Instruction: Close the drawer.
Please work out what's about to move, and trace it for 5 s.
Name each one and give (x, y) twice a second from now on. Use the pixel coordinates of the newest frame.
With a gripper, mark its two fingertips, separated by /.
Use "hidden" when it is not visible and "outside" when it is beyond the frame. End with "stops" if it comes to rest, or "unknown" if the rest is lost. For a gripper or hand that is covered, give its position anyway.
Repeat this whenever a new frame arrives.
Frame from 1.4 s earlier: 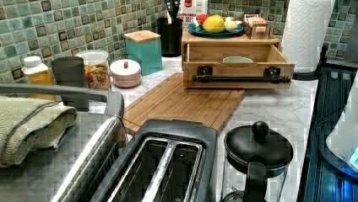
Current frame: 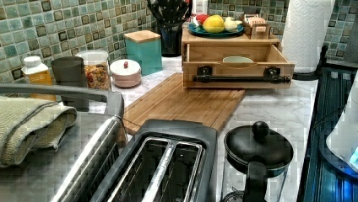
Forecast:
wooden drawer with black handle: (235, 65) (235, 65) (235, 65) (235, 65) (235, 65) (235, 65) (235, 64) (235, 64) (234, 62) (231, 57) (229, 52)
robot gripper: (171, 52)/(173, 50) (173, 69)/(176, 67) (181, 79)/(183, 77) (200, 92)/(202, 91) (225, 103)/(228, 101) (236, 104)/(239, 102) (238, 101)/(240, 99) (239, 97)/(241, 96) (239, 91)/(242, 90) (238, 81)/(240, 80) (237, 72)/(239, 71)

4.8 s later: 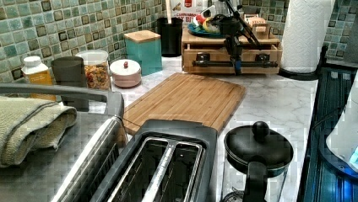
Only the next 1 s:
robot gripper: (237, 75)/(239, 74) (235, 68)/(237, 67) (233, 64)/(234, 63)

